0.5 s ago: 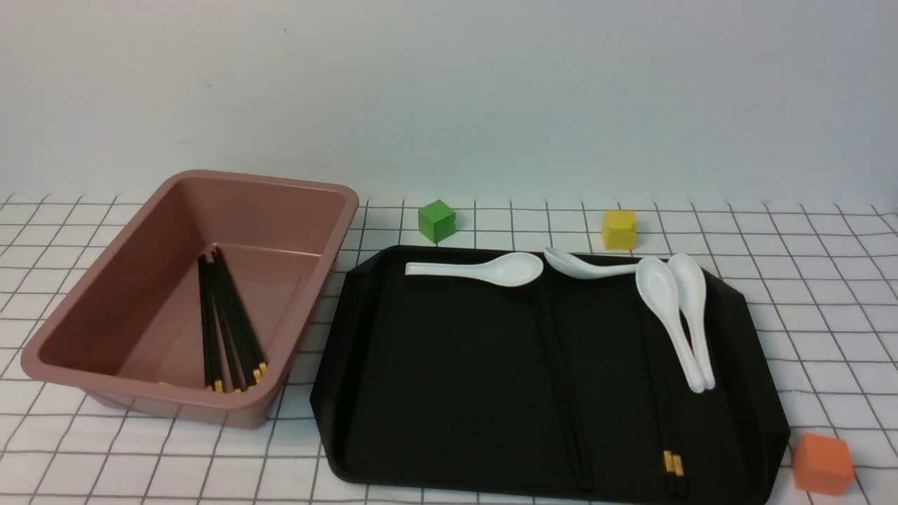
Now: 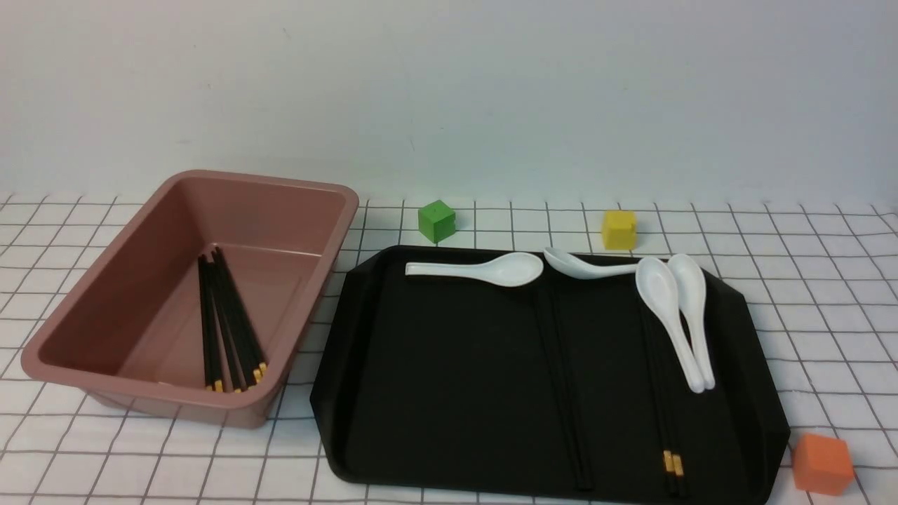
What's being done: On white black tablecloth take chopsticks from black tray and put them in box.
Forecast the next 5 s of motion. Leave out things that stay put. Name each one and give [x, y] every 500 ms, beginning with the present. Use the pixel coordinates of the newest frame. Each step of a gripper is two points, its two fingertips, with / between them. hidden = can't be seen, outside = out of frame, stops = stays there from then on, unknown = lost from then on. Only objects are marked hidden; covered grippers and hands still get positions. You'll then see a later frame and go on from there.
pair of black chopsticks: [564, 384] [564, 384] [564, 384] [564, 384] [564, 384] [564, 384] [564, 384] [564, 384] [385, 301] [243, 268] [229, 318]
black robot gripper: outside outside outside outside outside [644, 456]/[683, 457] [612, 453]/[642, 455] [579, 451]/[600, 452] [389, 364]/[405, 367] [255, 264]/[285, 274] [390, 209]/[450, 252]

